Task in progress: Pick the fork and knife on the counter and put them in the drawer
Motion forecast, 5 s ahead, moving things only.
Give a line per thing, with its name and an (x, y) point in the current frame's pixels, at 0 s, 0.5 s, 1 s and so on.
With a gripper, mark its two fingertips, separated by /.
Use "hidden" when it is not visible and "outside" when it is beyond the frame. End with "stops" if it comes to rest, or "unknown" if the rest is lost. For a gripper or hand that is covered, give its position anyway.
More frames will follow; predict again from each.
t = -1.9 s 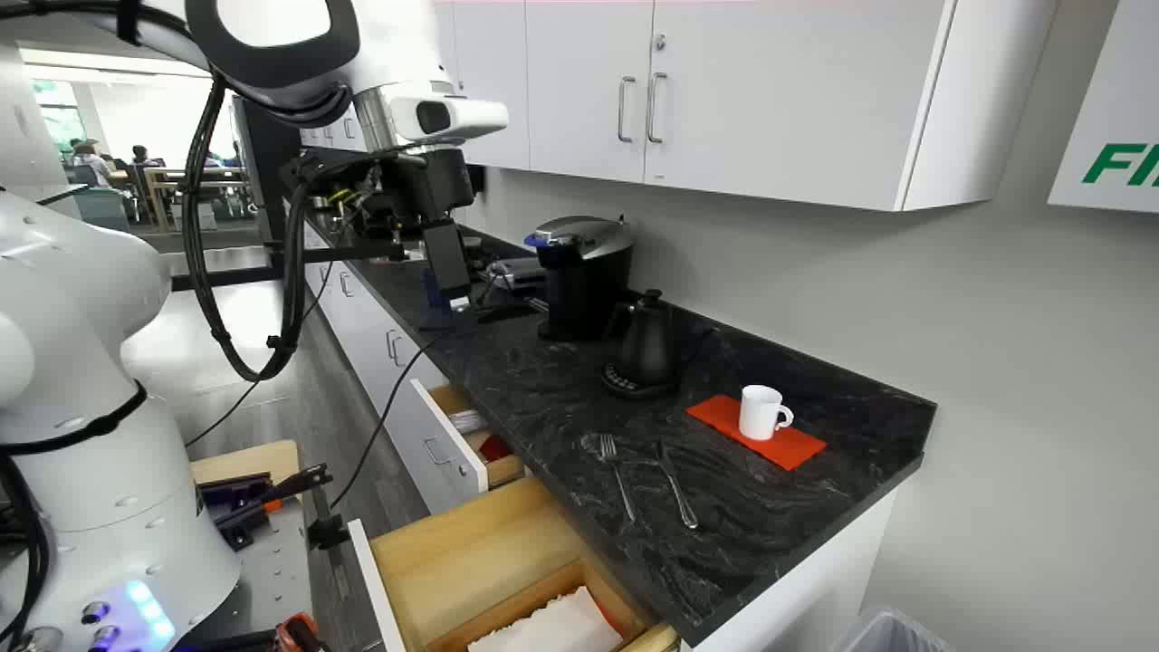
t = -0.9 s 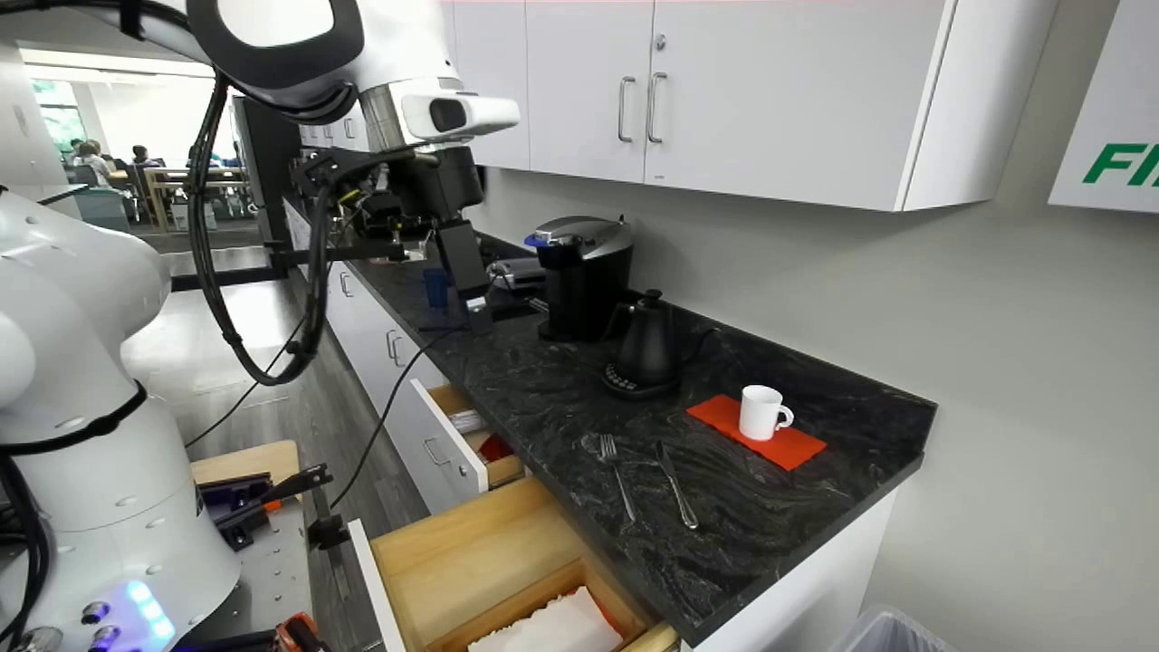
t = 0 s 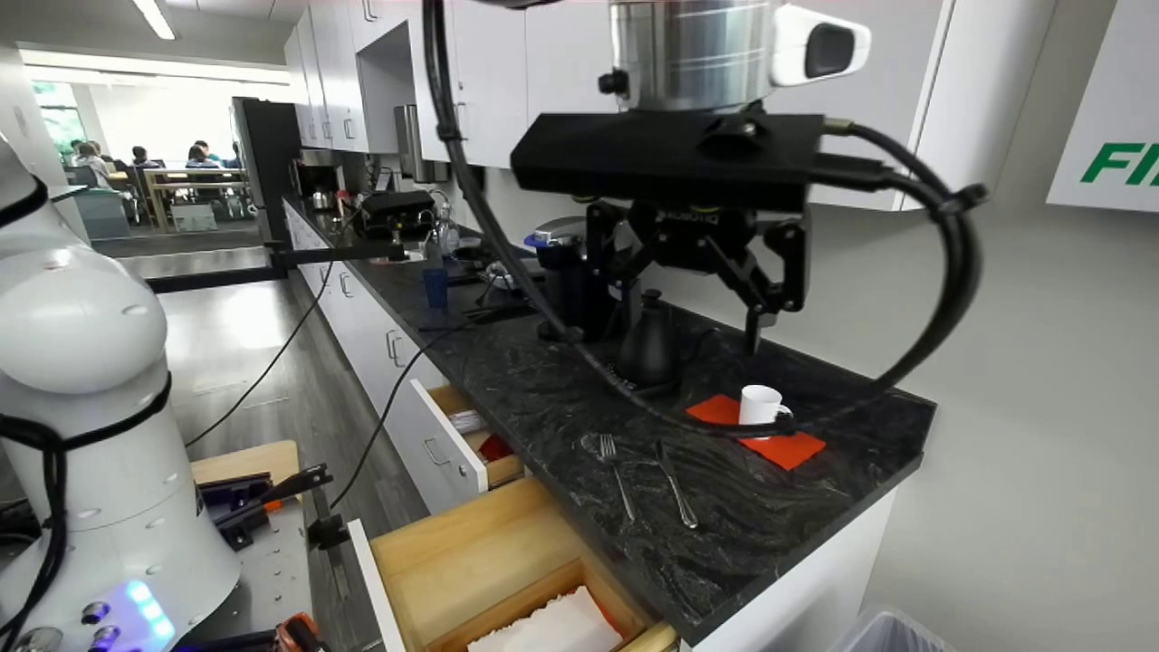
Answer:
gripper: (744, 352)/(636, 329) (769, 292)/(651, 275) (766, 290)/(648, 274) (766, 291)/(648, 274) (765, 289)/(649, 273) (723, 312)/(634, 307) (620, 343)/(556, 342) (520, 359)/(467, 361) (531, 359)/(476, 360) (535, 357)/(482, 360) (588, 382)/(541, 390)

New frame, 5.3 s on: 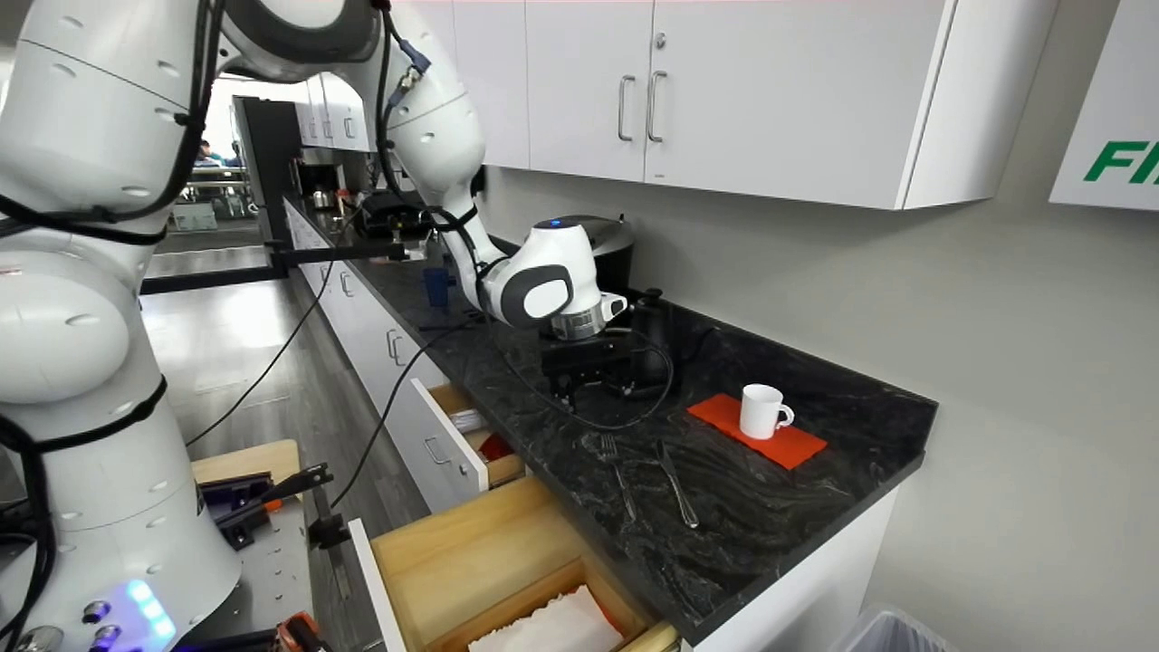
gripper: (622, 404)/(576, 412) (644, 415)/(600, 422) (631, 415)/(586, 416) (632, 422)/(586, 422) stops

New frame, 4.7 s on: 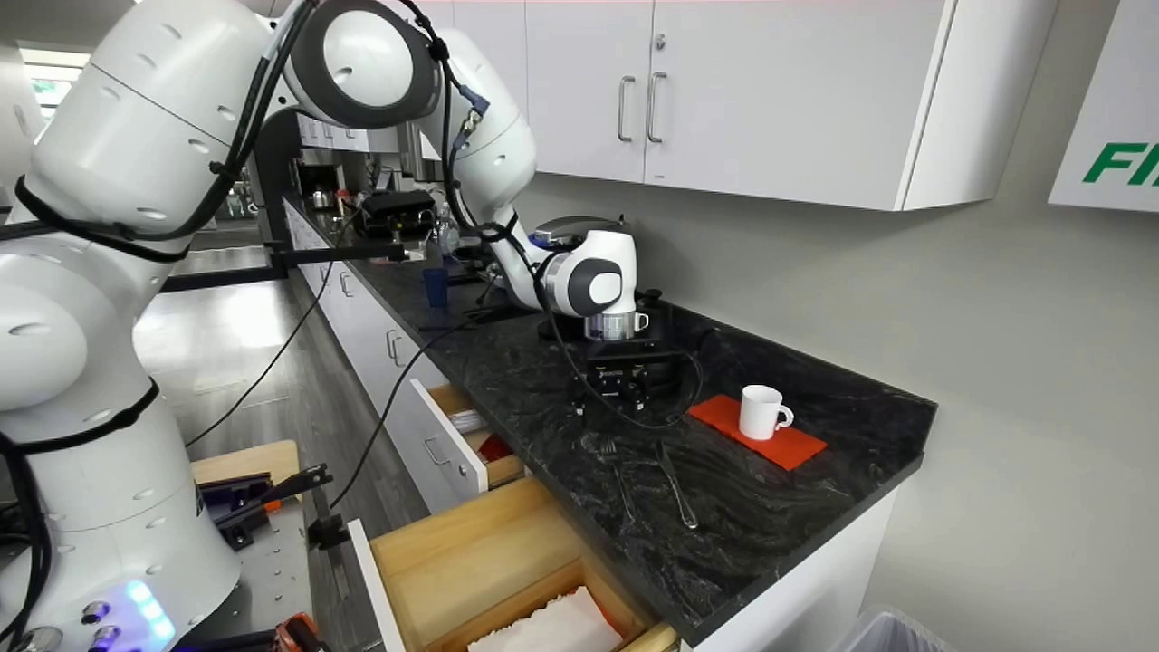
metal fork: (618, 475) (618, 475) (618, 475) (618, 475) (618, 475) (618, 475) (618, 475) (618, 475) (629, 473) (626, 461) (614, 449)
gripper: (633, 422)/(588, 426) (633, 422)/(587, 426) (648, 429)/(601, 434) (656, 469)/(604, 470) (636, 477)/(586, 480) (652, 468)/(603, 476) (656, 470)/(608, 481) (648, 478)/(616, 485) (640, 479)/(632, 481) (632, 470)/(627, 471) (618, 446)/(614, 447)

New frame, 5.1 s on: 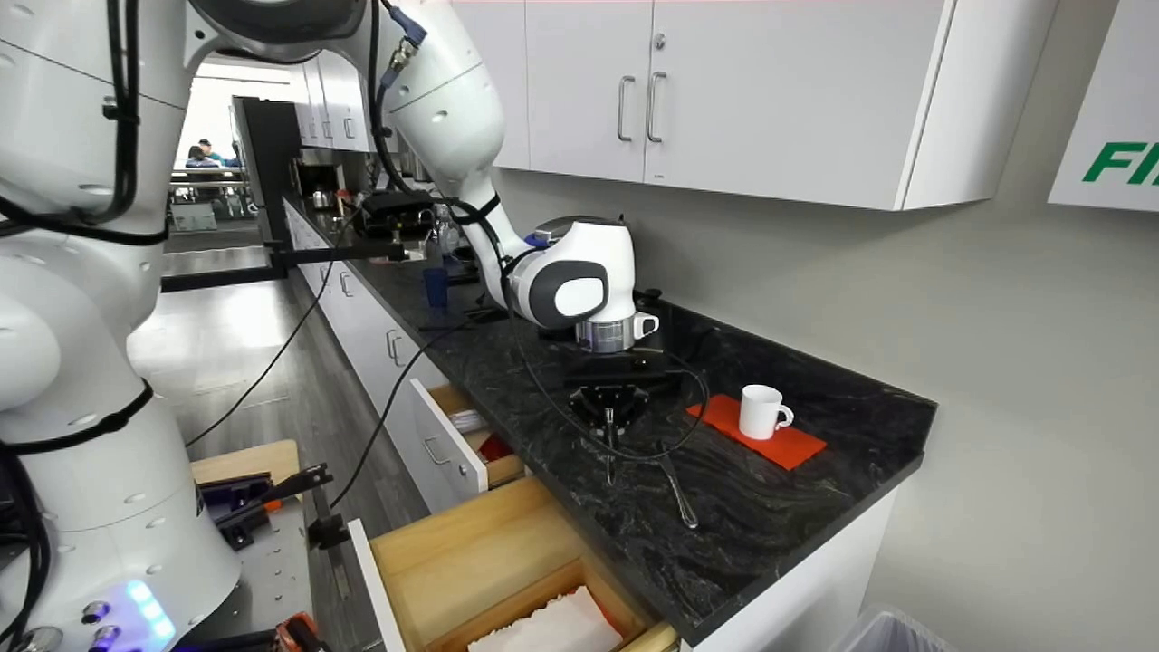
metal fork: (610, 446) (580, 469) (565, 507) (558, 536) (552, 563) (549, 587) (551, 615) (558, 645) stops
gripper: (616, 447)/(611, 447) (589, 469)/(584, 468) (570, 505)/(565, 504) (559, 556)/(554, 554) (548, 581)/(543, 578) (549, 589)/(545, 587) (540, 611)/(536, 609) (540, 626)/(516, 611) (601, 551)/(550, 543) (648, 463)/(596, 473) (685, 440)/(634, 461)

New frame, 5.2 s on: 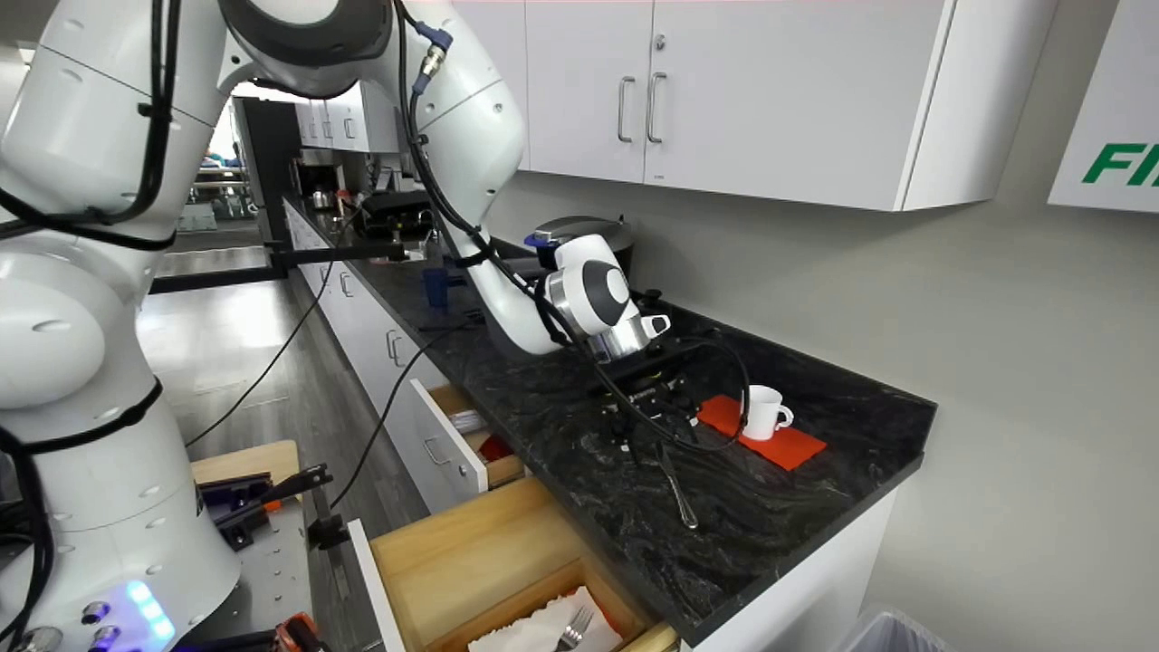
metal table knife: (677, 487) (677, 487) (677, 487) (677, 487) (677, 487) (677, 487) (680, 486) (684, 485) (683, 478) (661, 459) (628, 449)
gripper: (693, 440)/(641, 461) (694, 443)/(642, 456) (699, 444)/(647, 452) (703, 458)/(650, 463) (702, 481)/(650, 484) (703, 487)/(653, 488) (698, 486)/(672, 487) (690, 485)/(682, 486) (689, 483)/(682, 483) (673, 457)/(665, 457) (636, 446)/(628, 445)

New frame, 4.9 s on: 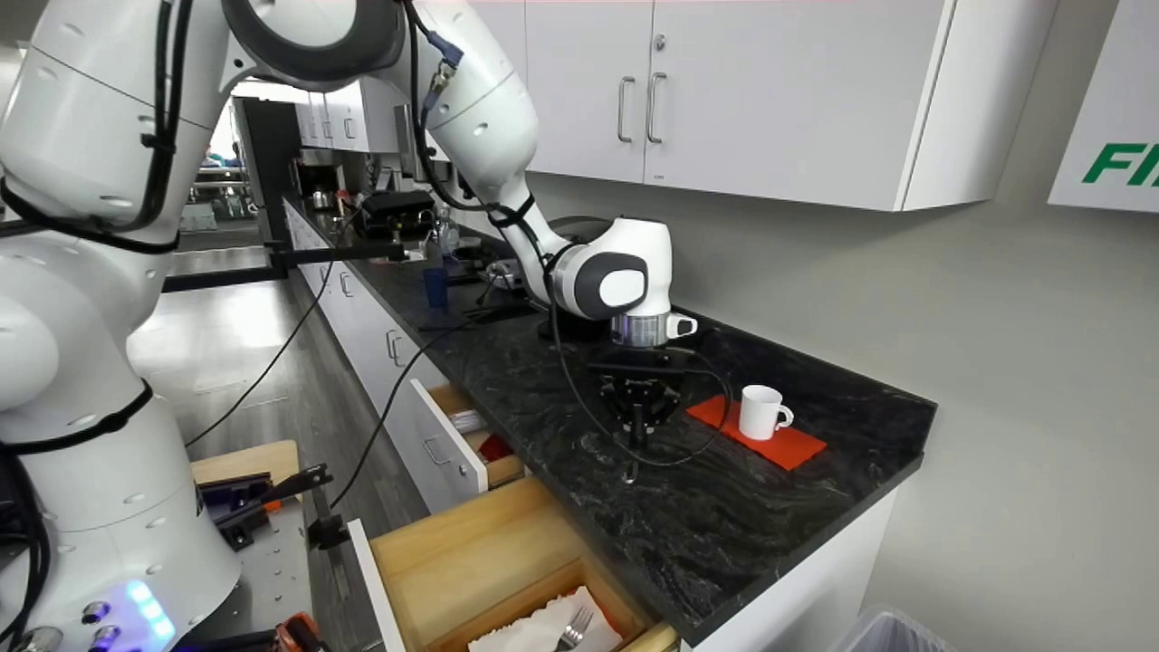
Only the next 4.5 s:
metal table knife: (637, 446) (601, 461) (578, 496) (557, 540) (537, 585) (534, 606) (555, 629) (563, 647) hidden hidden
gripper: (646, 446)/(638, 445) (614, 459)/(606, 458) (594, 493)/(586, 490) (556, 547)/(548, 542) (545, 585)/(537, 580) (540, 605)/(532, 600) (562, 628)/(553, 623) outside/(558, 650) outside outside

